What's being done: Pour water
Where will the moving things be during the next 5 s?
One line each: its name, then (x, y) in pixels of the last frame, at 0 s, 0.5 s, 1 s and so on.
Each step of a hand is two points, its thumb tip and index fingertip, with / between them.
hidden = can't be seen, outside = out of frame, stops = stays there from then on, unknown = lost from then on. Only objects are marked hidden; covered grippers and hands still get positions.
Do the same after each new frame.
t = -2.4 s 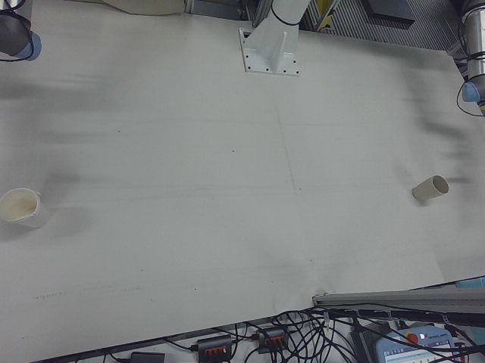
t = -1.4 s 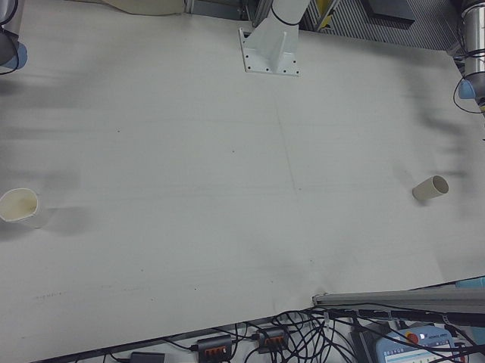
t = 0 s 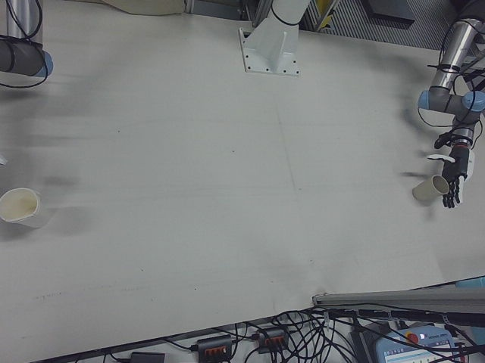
right robot hand: (427, 157)/(459, 203) (428, 160)/(464, 204) (430, 162)/(468, 206) (430, 165)/(470, 208) (428, 167)/(468, 210) (426, 169)/(465, 212) (420, 170)/(456, 212) (414, 172)/(448, 212) (412, 175)/(440, 211) (412, 178)/(434, 207) (416, 180)/(432, 198)

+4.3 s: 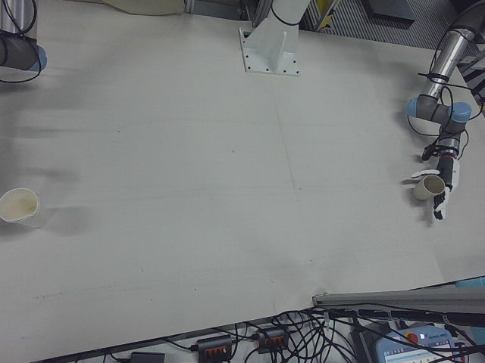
beige paper cup: (429, 187) (430, 187) (431, 187) (433, 186) (440, 183) (447, 179) (453, 176) (457, 176) (461, 176) stops
left robot hand: outside outside outside outside outside outside (29, 173)/(1, 234) (35, 186)/(7, 239) (41, 199)/(13, 245) (45, 208)/(18, 244) (43, 207)/(22, 233)
right robot hand: (411, 178)/(435, 210) (415, 180)/(432, 201) (418, 181)/(432, 197) (420, 180)/(434, 197) (428, 176)/(441, 194) (436, 172)/(449, 191) (443, 169)/(456, 189) (447, 169)/(461, 189) (451, 169)/(465, 189) (453, 169)/(468, 189) (454, 168)/(469, 188)

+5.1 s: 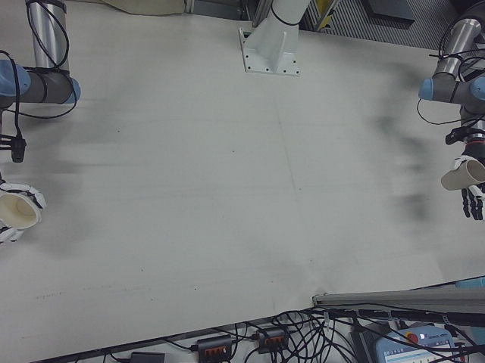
white paper cup: (18, 211) (21, 208) (93, 171) (165, 133) (230, 119) (275, 139) (286, 145) (297, 150) hidden hidden hidden
beige paper cup: (465, 175) (459, 174) (411, 167) (364, 160) (327, 156) (313, 158) (318, 160) (323, 163) (347, 169) (389, 179) (430, 189)
left robot hand: (43, 206)/(22, 232) (50, 205)/(31, 231) (110, 158)/(110, 195) (170, 111)/(190, 160) (232, 94)/(260, 146) (286, 121)/(308, 163) (298, 127)/(320, 163) (310, 134)/(332, 163) outside outside outside
right robot hand: (454, 168)/(469, 188) (448, 167)/(463, 187) (398, 159)/(411, 179) (349, 150)/(359, 171) (313, 145)/(319, 167) (302, 146)/(304, 170) (307, 149)/(309, 173) (312, 151)/(313, 176) (335, 158)/(339, 182) (376, 169)/(384, 192) (417, 181)/(430, 201)

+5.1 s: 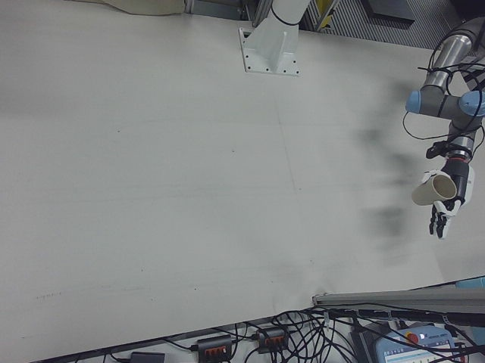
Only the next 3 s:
white paper cup: hidden hidden hidden hidden (25, 222) (32, 224) (38, 226)
beige paper cup: (435, 190) (446, 186) (456, 182) (462, 180) (459, 180) (454, 181) (448, 182)
left robot hand: outside outside outside outside (20, 183)/(0, 252) (25, 179)/(0, 247) (29, 174)/(0, 243)
right robot hand: (422, 182)/(435, 203) (432, 179)/(446, 198) (442, 176)/(457, 193) (448, 174)/(464, 190) (447, 174)/(464, 194) (447, 170)/(467, 202) (446, 166)/(470, 210)

